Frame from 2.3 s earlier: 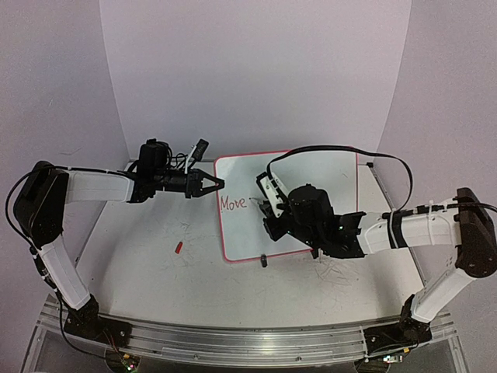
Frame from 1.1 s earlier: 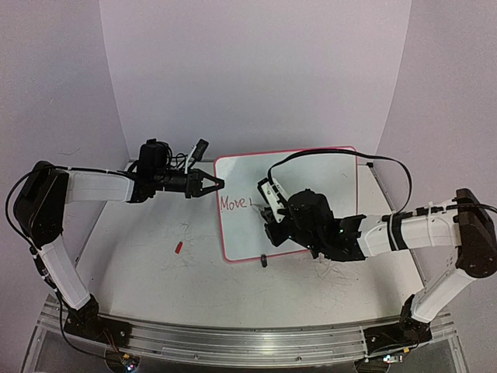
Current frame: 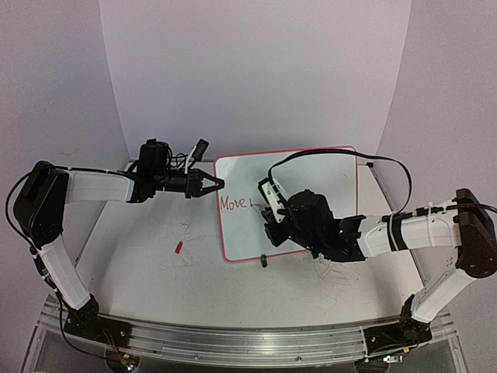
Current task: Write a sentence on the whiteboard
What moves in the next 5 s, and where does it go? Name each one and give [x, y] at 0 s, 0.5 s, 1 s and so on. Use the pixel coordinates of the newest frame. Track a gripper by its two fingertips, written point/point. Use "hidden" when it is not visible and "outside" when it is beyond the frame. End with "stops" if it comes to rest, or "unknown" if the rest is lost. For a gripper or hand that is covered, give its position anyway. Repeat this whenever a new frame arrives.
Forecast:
white marker with red tip: [262, 211] [263, 209] [263, 207] [264, 207] [266, 208] [267, 209] [268, 211] [268, 211] [268, 210] [269, 206] [273, 201]
right gripper: [260, 212]/[264, 209] [261, 210]/[265, 207] [262, 208]/[266, 204] [263, 208]/[267, 204] [264, 209]/[268, 205] [266, 211]/[269, 207] [266, 212]/[270, 208] [266, 213]/[270, 209] [267, 211]/[271, 207] [268, 207]/[272, 204] [272, 203]/[276, 199]

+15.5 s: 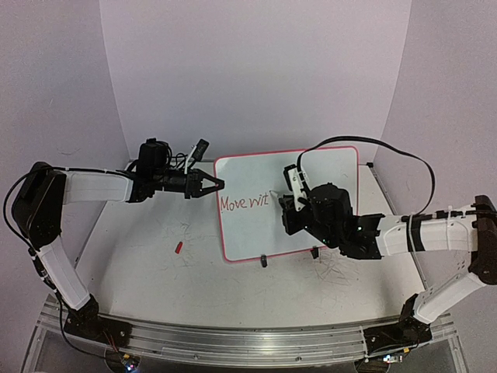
white marker with red tip: [280, 199] [280, 199] [279, 201] [279, 204] [278, 209] [278, 210] [278, 208] [279, 204] [280, 204] stops
right gripper: [278, 200]/[282, 197] [278, 200]/[282, 197] [277, 202]/[281, 198] [277, 205]/[281, 202] [277, 210]/[281, 207] [276, 211]/[280, 207] [277, 209]/[281, 205] [278, 206]/[281, 202] [278, 204]/[282, 201] stops

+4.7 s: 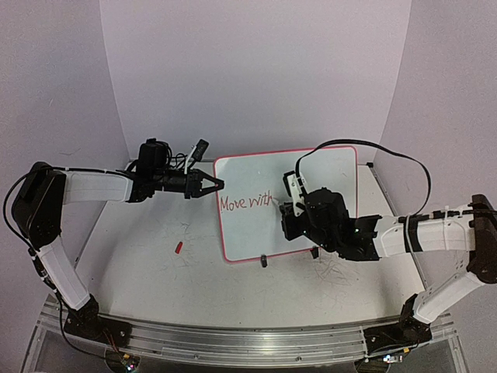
white marker with red tip: [280, 207] [289, 200] [308, 183] [310, 182] [303, 191] [296, 198] [290, 203] stops
right gripper: [279, 207]/[283, 204] [287, 201]/[292, 198] [306, 185]/[311, 181] [308, 184]/[313, 180] [301, 193]/[305, 189] [294, 200]/[298, 196] [288, 205]/[292, 200] stops

